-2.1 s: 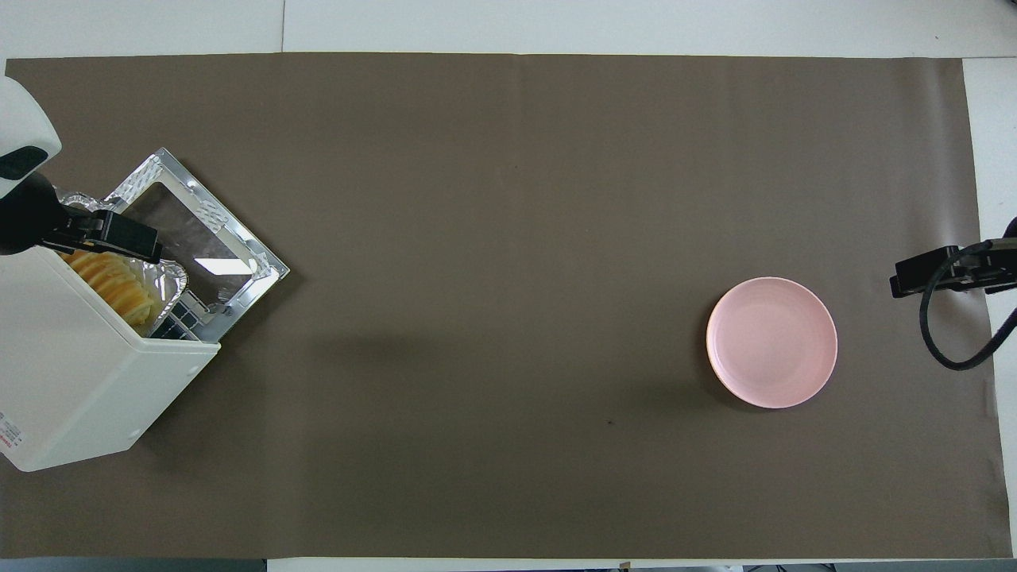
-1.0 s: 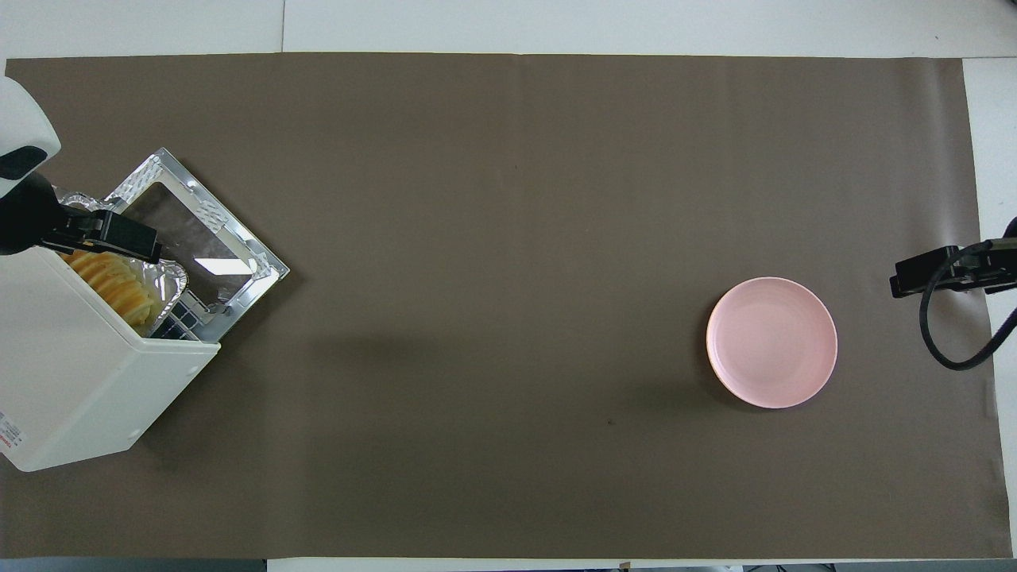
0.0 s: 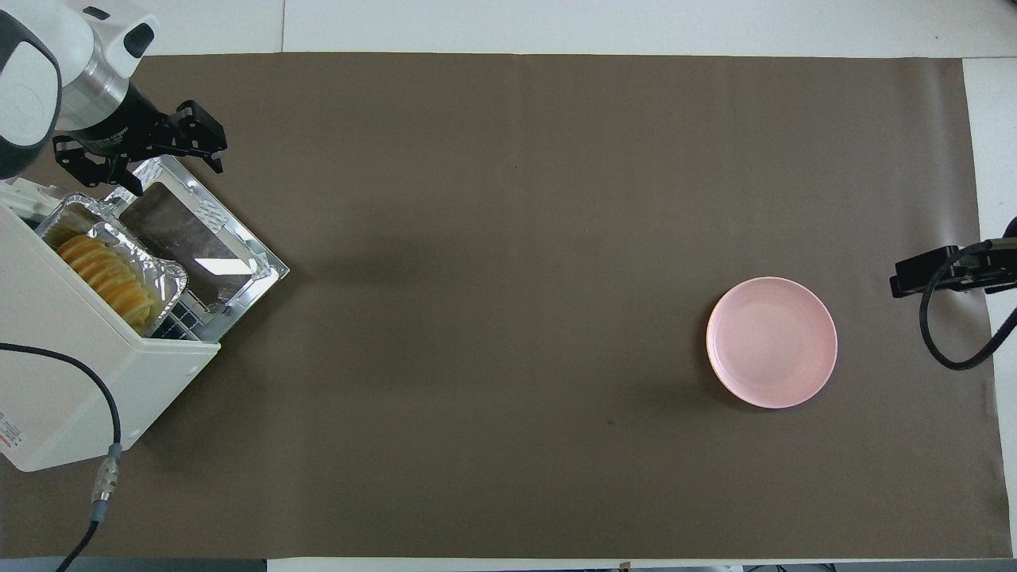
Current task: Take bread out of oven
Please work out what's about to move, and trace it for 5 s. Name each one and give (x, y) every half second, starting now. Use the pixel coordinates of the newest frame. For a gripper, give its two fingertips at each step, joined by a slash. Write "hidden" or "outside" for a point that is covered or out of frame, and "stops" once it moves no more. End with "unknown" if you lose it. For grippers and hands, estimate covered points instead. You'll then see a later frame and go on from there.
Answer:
foil tray: (111, 265) (111, 265) (111, 265) (111, 265) (111, 265) (111, 265) (114, 265) (113, 255) (187, 245) (300, 231) (388, 224)
golden ridged bread: (106, 278) (106, 278) (106, 278) (106, 278) (106, 278) (106, 278) (109, 278) (105, 269) (177, 252) (292, 228) (384, 216)
robot's left gripper: (197, 163)/(124, 188) (185, 189)/(120, 222) (181, 209)/(121, 245) (184, 216)/(127, 253) (188, 220)/(133, 256) (183, 223)/(129, 260) (177, 228)/(133, 258) (154, 243)/(153, 243) (216, 211)/(215, 211) (346, 207)/(345, 208) (443, 230)/(442, 230)

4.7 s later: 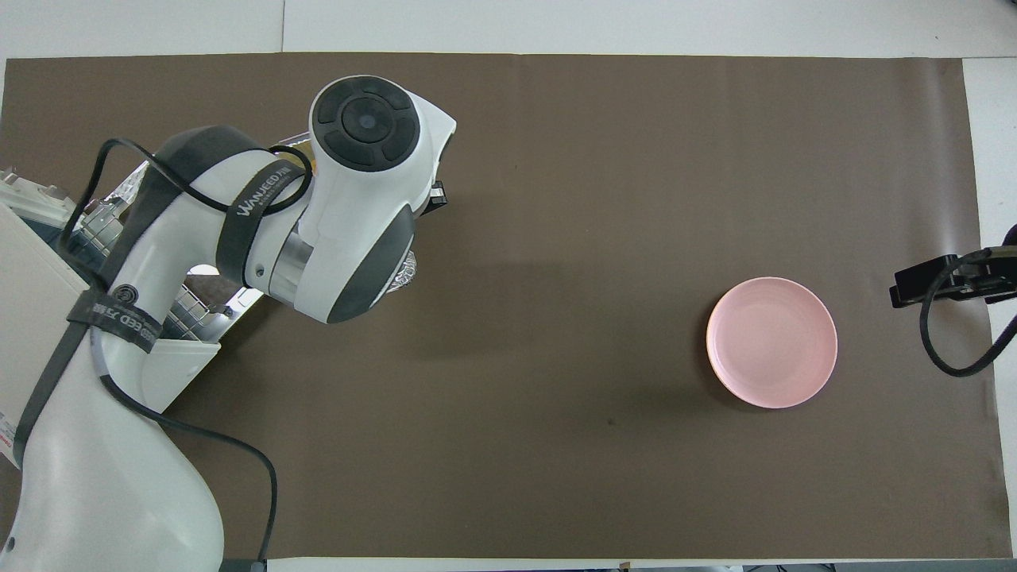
foil tray: (348, 219) (427, 231) (497, 274) (521, 288) (540, 299) stops
golden ridged bread: (340, 213) (426, 223) (495, 264) (517, 277) (534, 286) stops
robot's left gripper: (392, 213)/(391, 214) (483, 254)/(482, 254) (534, 287)/(533, 287) (575, 312)/(574, 311) (581, 290)/(565, 289) (552, 235)/(489, 240) (338, 177)/(263, 178) (166, 213)/(88, 224) (130, 260)/(49, 264) (136, 285)/(56, 282) (138, 296)/(58, 289)
robot's right gripper: (986, 293)/(899, 297) (985, 295)/(898, 299) (973, 299)/(888, 304) (971, 304)/(886, 308) (971, 304)/(886, 308) (964, 285)/(878, 292) (808, 244)/(736, 256) (659, 240)/(595, 242) (604, 271)/(544, 272) (615, 294)/(557, 291) (610, 298)/(558, 290)

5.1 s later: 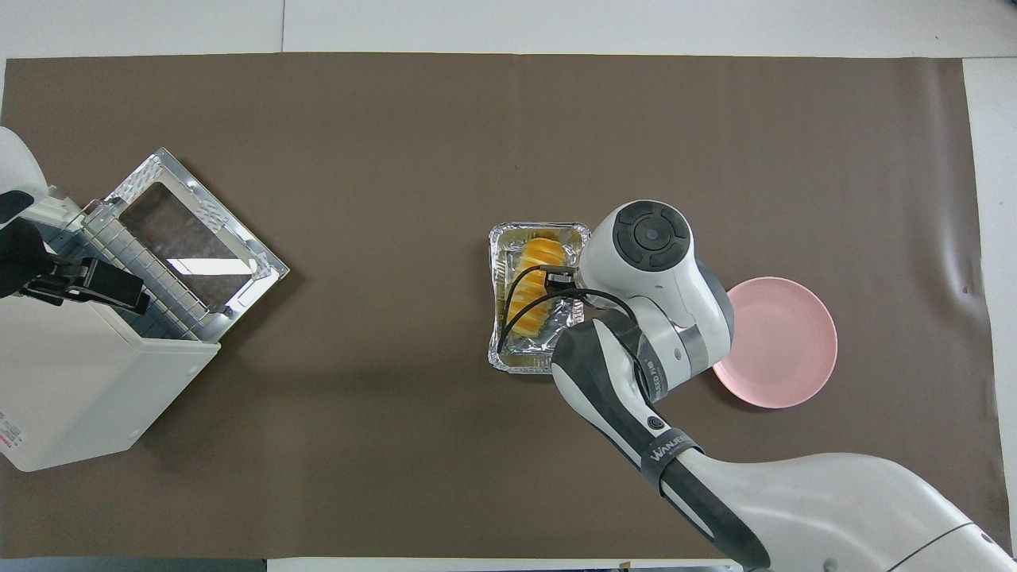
foil tray: (540, 299) (589, 265) (640, 231) (738, 204) (771, 208) (771, 214) stops
golden ridged bread: (534, 286) (582, 253) (632, 220) (723, 194) (756, 199) (757, 206) stops
robot's right gripper: (603, 300)/(565, 294) (584, 300)/(583, 300) (681, 234)/(680, 234) (787, 204)/(786, 204) (810, 208)/(809, 208) (805, 217)/(804, 217) (823, 217)/(786, 219) (793, 212)/(739, 210) (790, 222)/(737, 219) (782, 226)/(736, 223) (762, 226)/(745, 226)

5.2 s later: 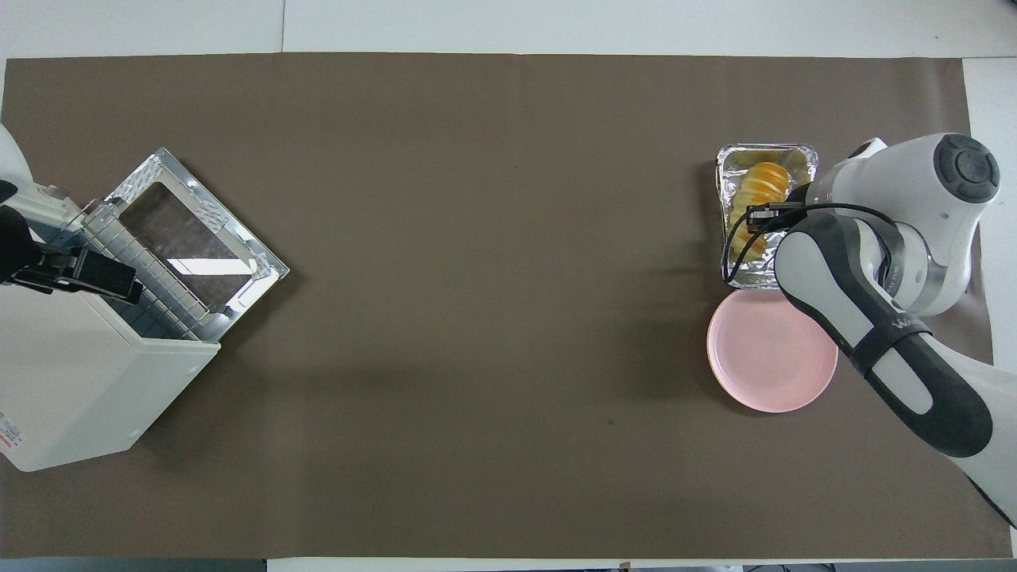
golden ridged bread: (758, 211) (793, 230) (795, 328) (783, 368) (780, 356) (773, 348) stops
robot's right gripper: (757, 228)/(750, 228) (791, 246)/(786, 246) (799, 356)/(793, 356) (787, 396)/(782, 397) (782, 370)/(777, 371) (774, 366)/(769, 366) (798, 358)/(749, 361) (866, 297)/(797, 298) (937, 286)/(859, 285) outside/(931, 272) (1015, 277)/(927, 273)

